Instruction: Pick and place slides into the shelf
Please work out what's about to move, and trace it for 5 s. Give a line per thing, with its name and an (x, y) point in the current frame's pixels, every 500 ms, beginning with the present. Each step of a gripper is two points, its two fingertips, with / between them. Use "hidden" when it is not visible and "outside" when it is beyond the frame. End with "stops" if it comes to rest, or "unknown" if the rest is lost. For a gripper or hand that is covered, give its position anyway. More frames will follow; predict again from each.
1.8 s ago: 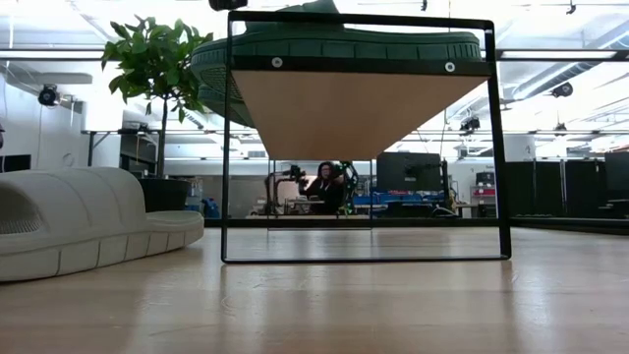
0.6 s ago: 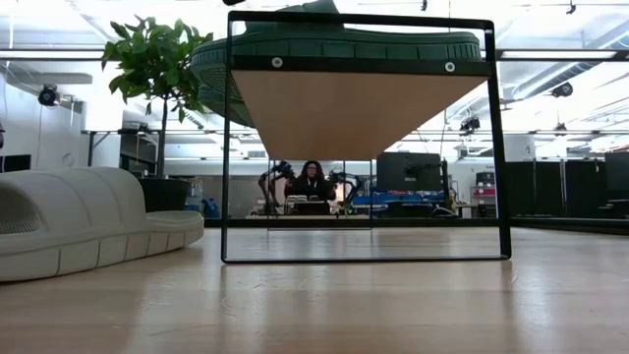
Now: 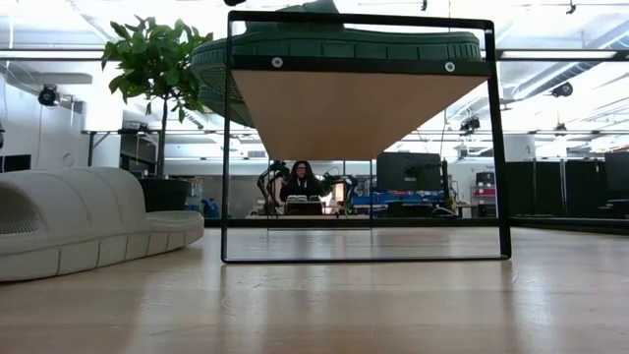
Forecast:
white slide sandal: hidden hidden hidden hidden hidden (313, 0) (328, 17) (343, 34) hidden hidden hidden
robot's right gripper: outside outside outside outside outside outside (402, 17)/(403, 19) (403, 51)/(403, 53) (407, 83)/(408, 84) (386, 107)/(387, 109) (374, 121)/(375, 123)

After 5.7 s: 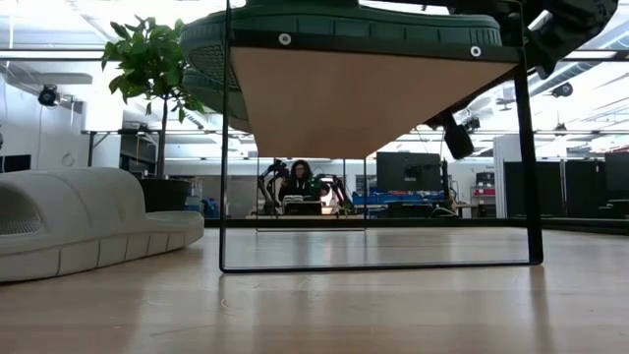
robot's right gripper: (369, 120)/(372, 125) (371, 98)/(379, 117) (403, 66)/(411, 83) (390, 27)/(392, 33) (341, 59)/(341, 59) (318, 96)/(318, 96) (323, 110)/(323, 110) (303, 76)/(303, 76) (266, 43)/(266, 43) (324, 57)/(324, 57) (375, 53)/(375, 53)

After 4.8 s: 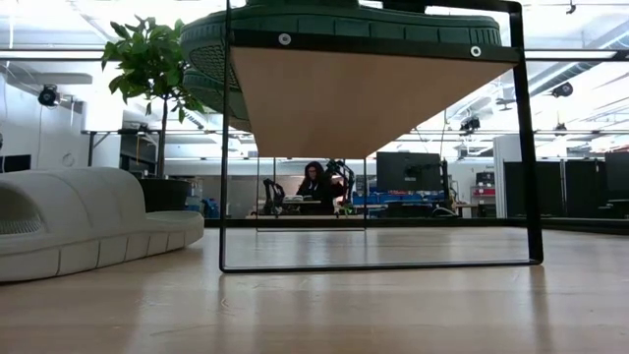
robot's right gripper: (368, 46)/(368, 46) (391, 70)/(393, 73) (389, 96)/(403, 116) (388, 104)/(402, 124) (375, 114)/(385, 128) (380, 120)/(381, 121) (395, 113)/(396, 114) (415, 111)/(416, 113) (419, 114)/(420, 116) (424, 115)/(425, 116) (428, 117)/(429, 118)

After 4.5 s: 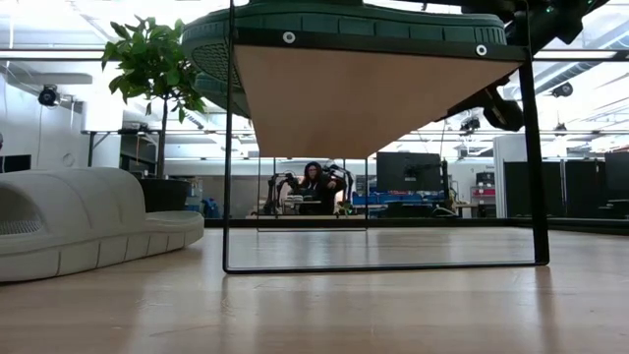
robot's left gripper: outside outside outside outside outside outside outside outside (142, 39)/outside (135, 89)/(113, 48) (117, 108)/(71, 69)
robot's right gripper: (424, 115)/(425, 116) (428, 117)/(429, 118) (427, 110)/(428, 111) (426, 106)/(432, 114) (426, 100)/(439, 119) (440, 103)/(451, 122) (450, 73)/(458, 93) (445, 18)/(448, 39) stops

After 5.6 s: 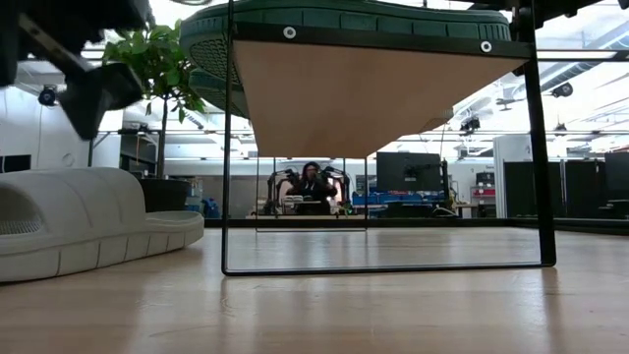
white slide sandal: (86, 223) (86, 223) (68, 222) (41, 206) (69, 148) (112, 80) (159, 22) (193, 8) (214, 11) stops
robot's left gripper: (88, 129)/(7, 80) (73, 185)/outside (24, 187)/outside outside outside outside outside outside outside outside outside
robot's right gripper: (446, 24)/(448, 42) (446, 24)/(448, 42) (446, 25)/(448, 41) (446, 25)/(448, 40) (446, 23)/(447, 39) (445, 23)/(447, 38) outside outside outside outside outside/(286, 12)

